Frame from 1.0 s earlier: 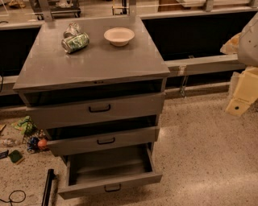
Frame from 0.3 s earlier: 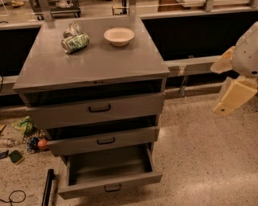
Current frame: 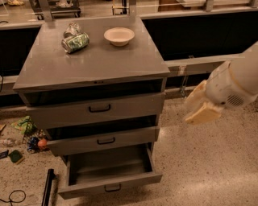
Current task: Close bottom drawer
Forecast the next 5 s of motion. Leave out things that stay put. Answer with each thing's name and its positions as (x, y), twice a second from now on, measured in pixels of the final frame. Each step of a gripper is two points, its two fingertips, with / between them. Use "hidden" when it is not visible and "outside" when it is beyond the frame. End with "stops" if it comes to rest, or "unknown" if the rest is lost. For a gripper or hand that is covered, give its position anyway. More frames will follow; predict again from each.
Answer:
robot gripper with yellow fingers: (185, 105)/(186, 120) (157, 130)/(158, 136) (140, 143)/(141, 146) (138, 146)/(139, 149) (137, 160)/(138, 163) (134, 174)/(135, 177) (133, 176)/(134, 179) (132, 179)/(133, 182) (130, 187)/(131, 190) (130, 187)/(131, 190) (129, 184)/(131, 188)

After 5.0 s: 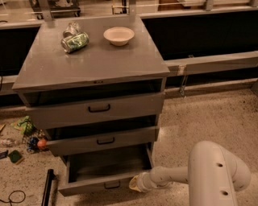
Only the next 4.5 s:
gray drawer with black handle: (109, 170) (109, 168) (109, 166) (109, 164) (108, 161) (108, 160) (108, 158) stops
robot gripper with yellow fingers: (129, 184)/(131, 188) (130, 182)/(131, 185) (130, 179)/(131, 183) (130, 175)/(131, 179) (131, 171)/(132, 175) (131, 167)/(132, 170) (131, 161)/(132, 164) (131, 161)/(132, 164) (133, 163)/(133, 166) (134, 160)/(135, 163)

